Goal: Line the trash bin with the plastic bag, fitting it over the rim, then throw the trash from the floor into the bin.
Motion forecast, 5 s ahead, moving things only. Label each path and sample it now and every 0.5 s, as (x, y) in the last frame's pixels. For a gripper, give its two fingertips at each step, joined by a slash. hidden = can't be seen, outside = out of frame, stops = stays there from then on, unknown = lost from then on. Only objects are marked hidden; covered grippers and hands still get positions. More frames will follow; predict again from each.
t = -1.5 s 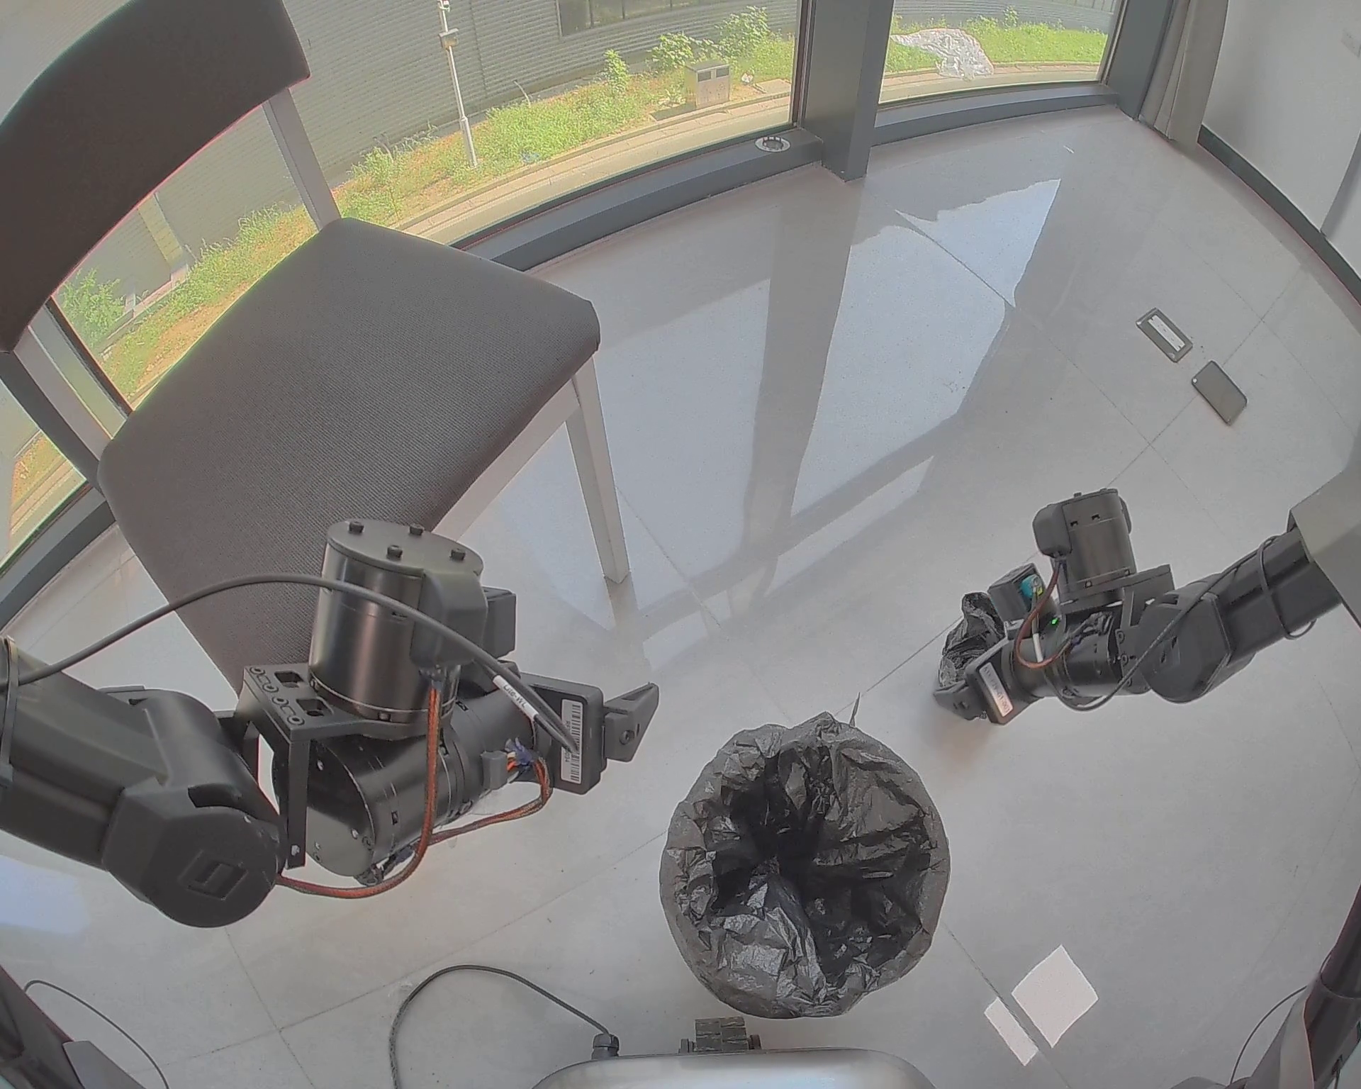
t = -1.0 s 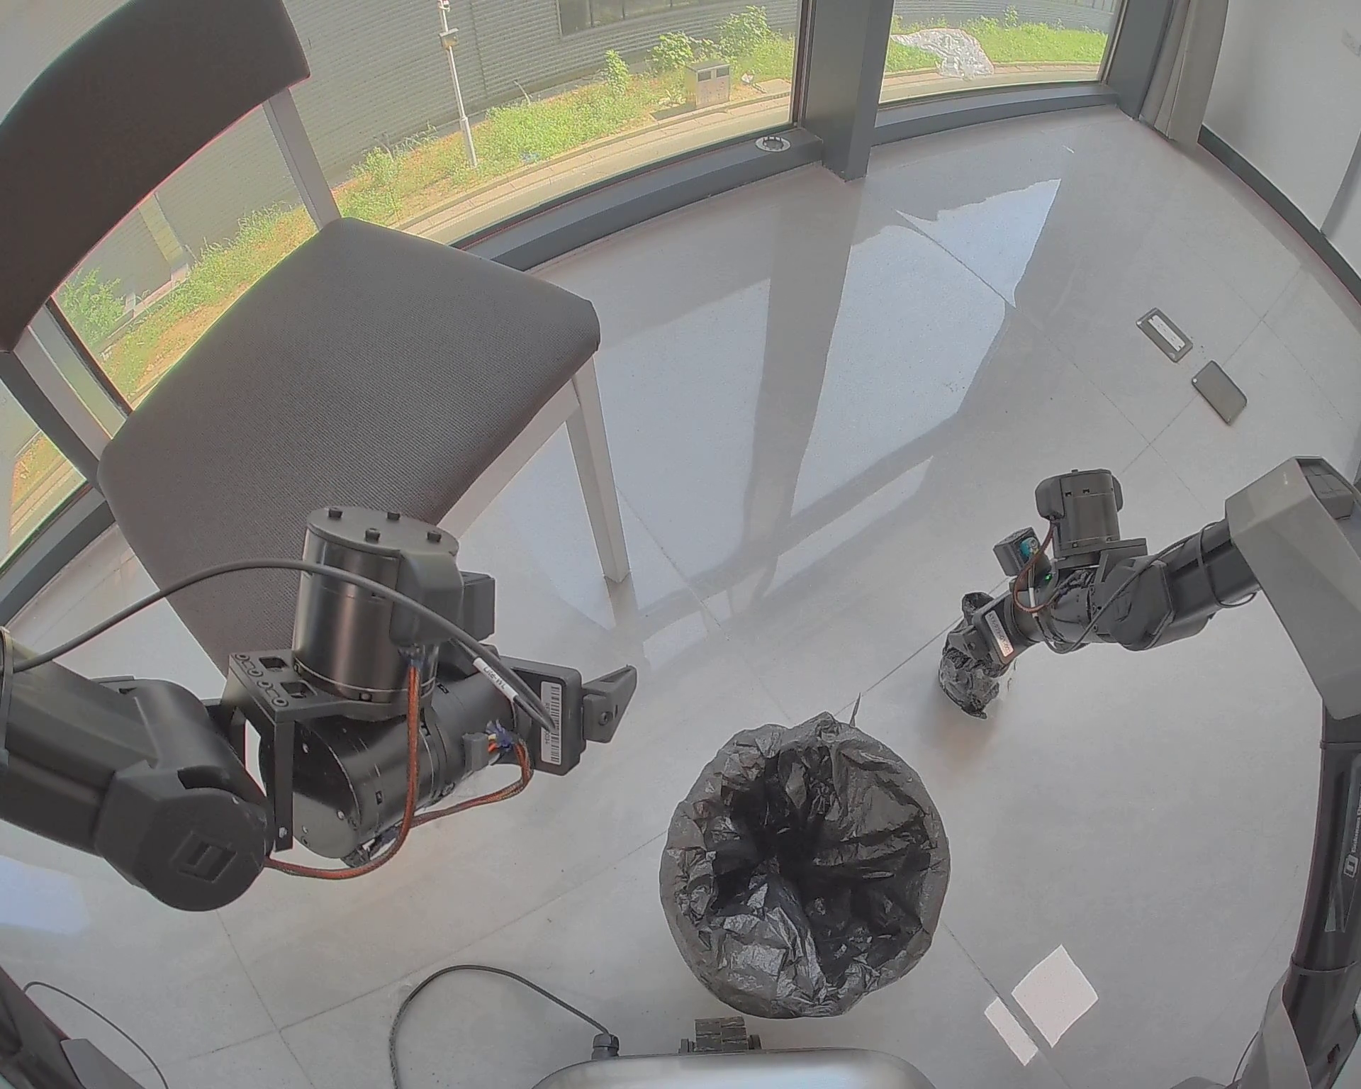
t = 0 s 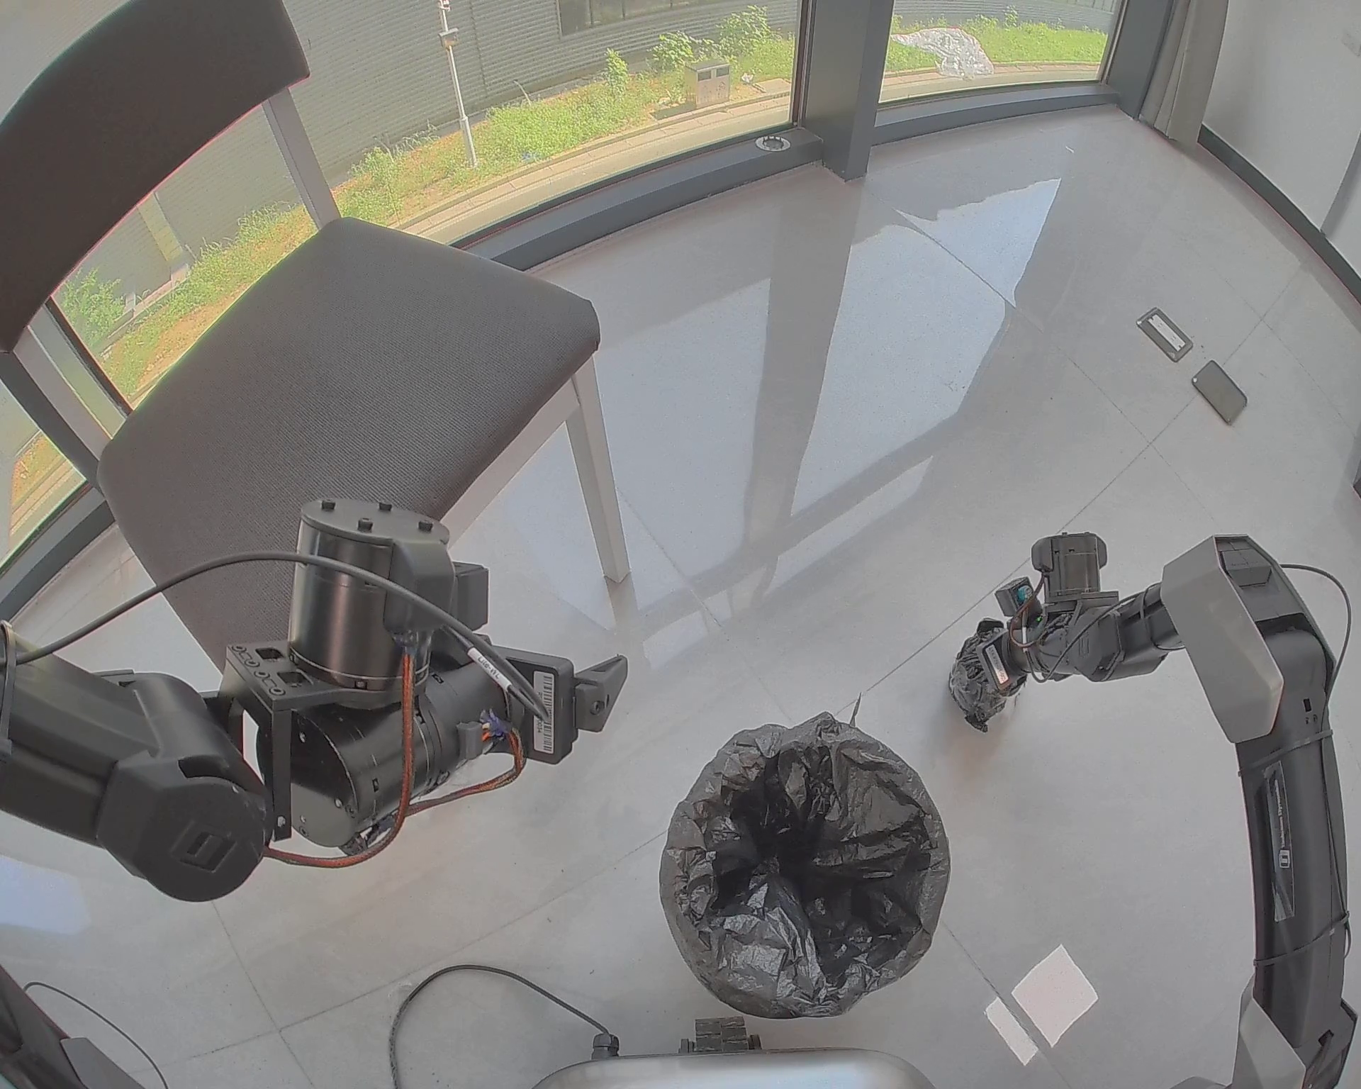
crumpled black plastic bag: (980, 676) (1029, 682) (1077, 688) (1037, 852) (914, 910) (870, 878) (819, 900) (792, 930) (795, 930) (800, 927) (807, 915)
white wrapper: hidden hidden hidden (1000, 825) (903, 844) (873, 827) (851, 842) (839, 861) (836, 861) (828, 860) (814, 857)
robot's left gripper: (485, 646)/(621, 673) (490, 654)/(627, 683) (493, 667)/(630, 699) (454, 641)/(591, 671) (428, 616)/(565, 646) (418, 609)/(554, 637) (422, 600)/(559, 626) (427, 612)/(563, 641) (431, 678)/(566, 727) (331, 674)/(455, 725) (105, 733)/(215, 787)
robot's right gripper: (991, 647)/(994, 646) (1035, 589)/(1039, 587) (1088, 583)/(1092, 579) (1076, 847)/(1078, 838) (894, 872)/(897, 865) (860, 842)/(863, 836) (823, 865)/(872, 767) (851, 834)/(921, 730) (1047, 762)/(1134, 689) (1168, 742)/(1254, 676) (1296, 739)/outside

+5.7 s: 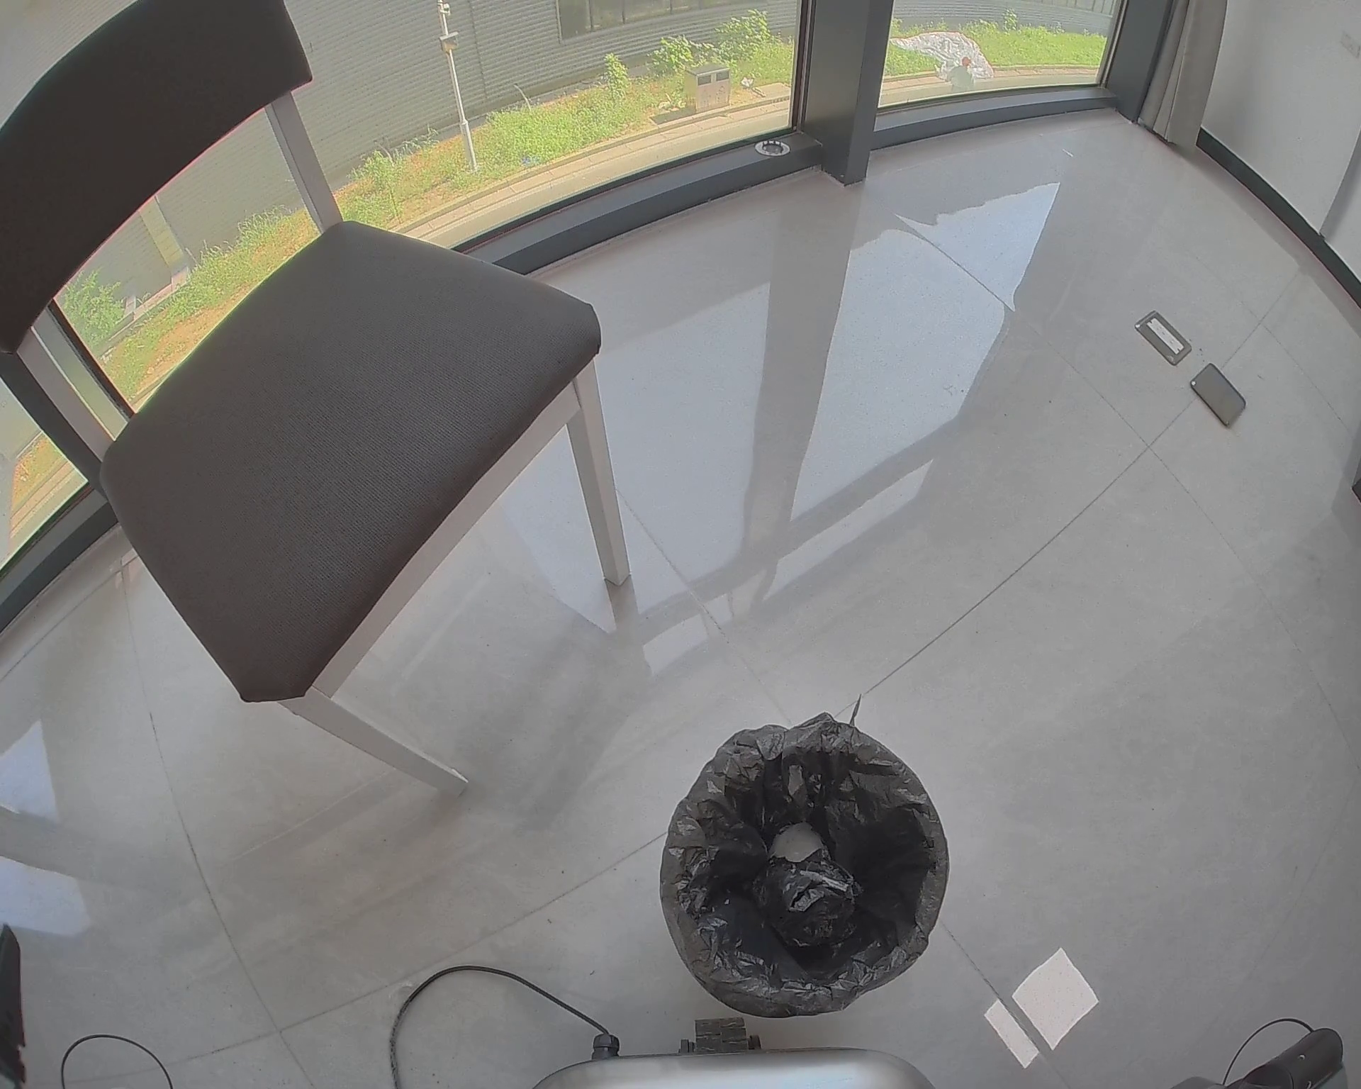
robot's left gripper: outside/(16, 933) outside/(41, 947) (17, 904)/(102, 924) (35, 908)/(130, 940) (40, 908)/(135, 943) (49, 918)/(120, 929) (32, 950)/(7, 871) (26, 919)/(51, 881) (66, 909)/(165, 962) stops
robot's right gripper: outside outside outside (1280, 902)/(1357, 863) (1279, 903)/(1354, 867) (1273, 910)/(1348, 867) stops

